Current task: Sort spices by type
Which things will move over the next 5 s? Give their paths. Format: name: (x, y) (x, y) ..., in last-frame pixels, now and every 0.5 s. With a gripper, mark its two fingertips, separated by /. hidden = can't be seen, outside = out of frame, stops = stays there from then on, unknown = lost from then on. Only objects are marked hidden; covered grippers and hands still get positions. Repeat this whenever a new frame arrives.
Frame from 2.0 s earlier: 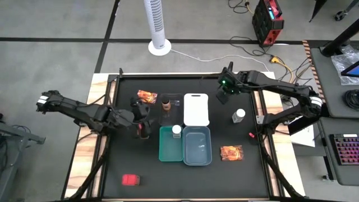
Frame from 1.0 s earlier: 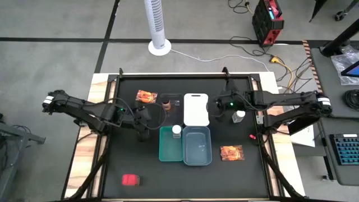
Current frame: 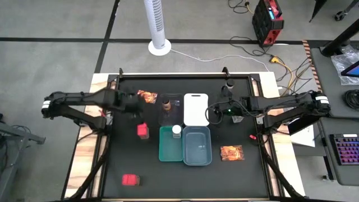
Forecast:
orange spice packet: (147, 97) (147, 97) (147, 97) (147, 97) (147, 97) (147, 97) (148, 98) (149, 98) (149, 89) (156, 88) (163, 86)
left gripper: (145, 102)/(145, 114) (148, 90)/(148, 101) (149, 91)/(148, 102) (149, 92)/(149, 103) (149, 93)/(148, 103) (148, 95)/(147, 102) (148, 97)/(147, 100) (148, 97)/(148, 99) (148, 88)/(148, 91) (153, 88)/(153, 90) (159, 88)/(160, 90)
right gripper: (218, 103)/(215, 115) (218, 103)/(215, 115) (217, 105)/(215, 116) (216, 105)/(214, 117) (216, 105)/(214, 117) (216, 105)/(214, 117) (216, 105)/(214, 117) (216, 105)/(214, 117) (215, 105)/(213, 117) (206, 106)/(210, 117) (198, 101)/(202, 107)

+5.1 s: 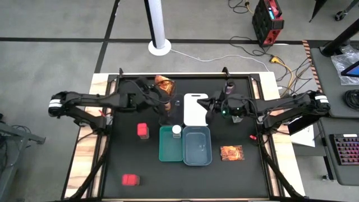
orange spice packet: (164, 85) (176, 88) (181, 89) (185, 90) (193, 89) (197, 88) hidden (197, 98) stops
left gripper: (160, 87)/(162, 90) (171, 88)/(173, 91) (175, 90)/(176, 93) (178, 91)/(180, 94) (177, 92)/(180, 100) (169, 94)/(174, 105) (154, 100)/(158, 112) (146, 100)/(149, 111) stops
right gripper: (197, 100)/(200, 105) (196, 93)/(192, 98) (193, 92)/(189, 97) (190, 90)/(186, 97) (195, 88)/(193, 92) (198, 88)/(197, 91) (196, 93)/(196, 96) (196, 96)/(196, 99) (197, 98)/(196, 101) stops

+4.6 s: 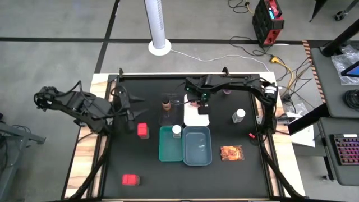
left gripper: (146, 100)/(149, 110) (147, 101)/(149, 111) (147, 101)/(149, 111) (147, 101)/(149, 111) (147, 102)/(149, 111) (148, 105)/(150, 114) (151, 111)/(153, 120) (151, 117)/(154, 128) (146, 121)/(152, 130) (141, 123)/(151, 130) (139, 126)/(151, 132)
right gripper: (197, 99)/(196, 102) (197, 99)/(196, 102) (196, 97)/(195, 104) (195, 91)/(193, 101) (199, 82)/(196, 93) (216, 86)/(213, 97) (224, 104)/(222, 116) (224, 108)/(222, 123) (223, 110)/(222, 125) stops

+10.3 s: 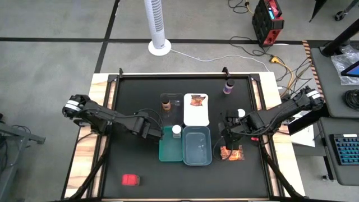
red-capped spice jar: hidden hidden hidden (149, 126) (176, 128) (198, 137) (203, 140) (206, 140) (214, 136) (214, 140) (213, 143)
left gripper: (139, 128)/(149, 134) (139, 129)/(148, 134) (141, 127)/(150, 133) (145, 123)/(154, 128) (173, 123)/(179, 133) (197, 132)/(200, 143) (202, 135)/(203, 145) (204, 134)/(204, 147) (202, 132)/(201, 151) (200, 140)/(199, 158) (201, 141)/(201, 158)
right gripper: (220, 113)/(219, 127) (220, 113)/(219, 127) (222, 111)/(219, 126) (226, 107)/(221, 122) (227, 121)/(226, 136) (210, 130)/(209, 146) (206, 132)/(206, 147) (206, 135)/(206, 145) (213, 132)/(214, 142) (214, 135)/(214, 146) (212, 138)/(213, 149)

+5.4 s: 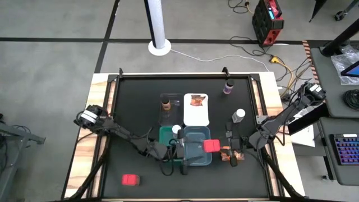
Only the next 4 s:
red-capped spice jar: (211, 146) (211, 146) (210, 145) (209, 145) (208, 145) (208, 145) (209, 144) (204, 139) (200, 135)
left gripper: (203, 141)/(203, 157) (204, 138)/(205, 153) (205, 137)/(205, 151) (204, 138)/(204, 151) (203, 139)/(203, 151) (203, 138)/(203, 151) (203, 137)/(204, 150) (192, 132)/(196, 146) (183, 128)/(190, 142)
right gripper: (211, 141)/(211, 151) (210, 141)/(211, 151) (210, 140)/(210, 150) (209, 140)/(209, 151) (208, 140)/(209, 151) (208, 140)/(209, 150) (208, 139)/(209, 150) (204, 134)/(204, 145) (200, 130)/(200, 140)

